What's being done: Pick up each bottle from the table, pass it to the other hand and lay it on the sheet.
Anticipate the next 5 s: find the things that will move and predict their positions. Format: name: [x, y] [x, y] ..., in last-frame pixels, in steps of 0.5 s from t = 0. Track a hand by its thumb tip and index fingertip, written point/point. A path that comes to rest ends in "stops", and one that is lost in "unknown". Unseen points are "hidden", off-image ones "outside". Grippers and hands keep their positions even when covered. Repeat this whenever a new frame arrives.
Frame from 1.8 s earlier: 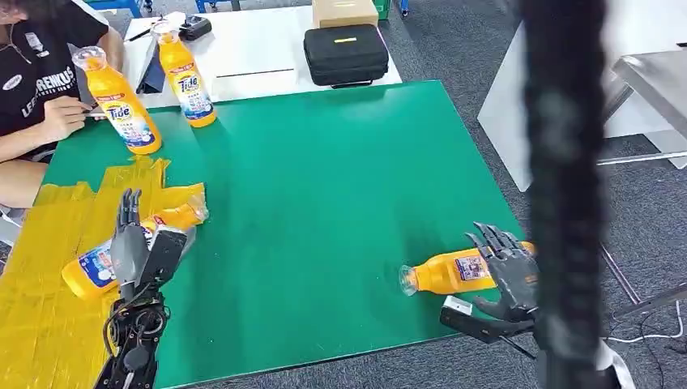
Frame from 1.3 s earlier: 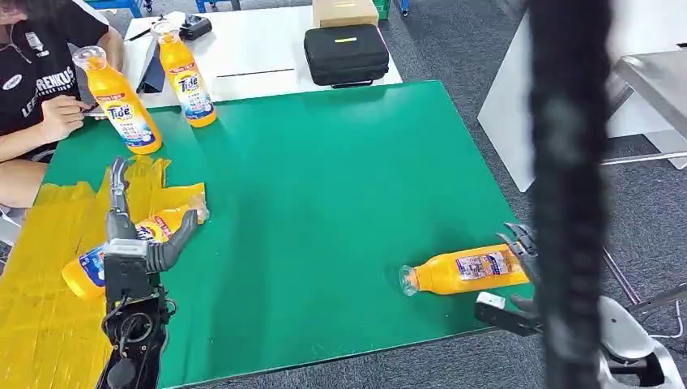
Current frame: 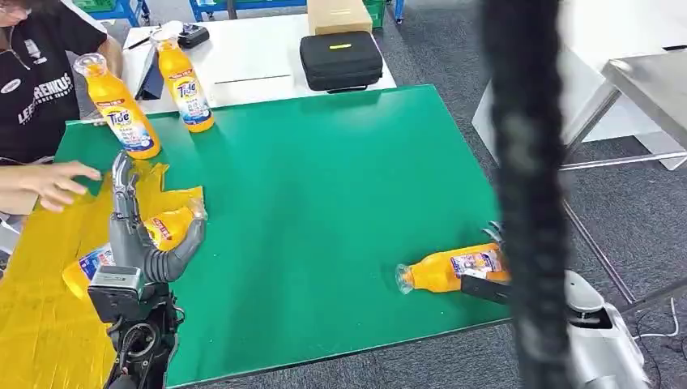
orange Tide bottle: [468, 267] [451, 249] [433, 244] [412, 218] [396, 167] [335, 163] [281, 182] [269, 189] [263, 196] [259, 197] [251, 197]
orange Tide bottle: [133, 250] [129, 248] [107, 249] [39, 149] [75, 123] [73, 114] stops
left robot hand: [200, 219]/[124, 155] [198, 219]/[121, 156] [199, 221]/[120, 155] [217, 229]/[156, 158] [298, 240]/[285, 158] [321, 239]/[319, 173] [312, 220]/[291, 168] [304, 222]/[282, 167] [298, 220]/[283, 162] [295, 217]/[283, 170] [287, 214]/[278, 178]
right robot hand: [494, 282]/[483, 230] [478, 272]/[470, 229] [456, 268]/[456, 225] [435, 249]/[442, 206] [387, 208]/[420, 166] [334, 205]/[361, 156] [304, 231]/[309, 165] [297, 236]/[303, 176] [288, 243]/[296, 185] [284, 243]/[287, 182] [278, 243]/[276, 179]
human hand: [77, 172]/[101, 176] [94, 226]/[108, 244] [86, 228]/[76, 268] [62, 154]/[87, 179] [94, 155]/[101, 167] [88, 144]/[92, 153] [64, 120]/[71, 131] stops

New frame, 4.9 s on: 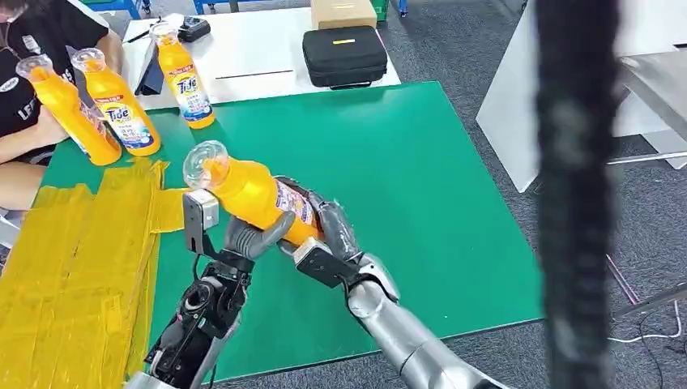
orange Tide bottle: [257, 197] [231, 199] [131, 169] [158, 165] [157, 179] [149, 197] [141, 215] [159, 222] [155, 233] [154, 233] [119, 235]
left robot hand: [292, 214]/[283, 178] [268, 214]/[258, 176] [162, 170]/[150, 140] [194, 189]/[169, 132] [192, 203]/[169, 148] [181, 216]/[165, 170] [170, 229]/[161, 192] [175, 236]/[174, 200] [172, 240]/[172, 206] [183, 206]/[169, 155] [194, 208]/[173, 136]
right robot hand: [281, 243]/[279, 178] [263, 246]/[263, 179] [289, 260]/[310, 186] [315, 248]/[350, 175] [321, 249]/[358, 175] [323, 253]/[358, 178] [325, 256]/[358, 181] [325, 257]/[359, 183] [322, 259]/[354, 184] [323, 260]/[354, 185] [334, 254]/[373, 181]
human hand: [63, 119]/[72, 131] [63, 121]/[72, 132] [60, 121]/[69, 132] [60, 121]/[70, 133] [54, 127]/[66, 138] [45, 135]/[61, 144] [37, 143]/[57, 149] [50, 179]/[68, 169] [111, 188]/[122, 196] [102, 199]/[100, 221] [70, 199]/[58, 234]

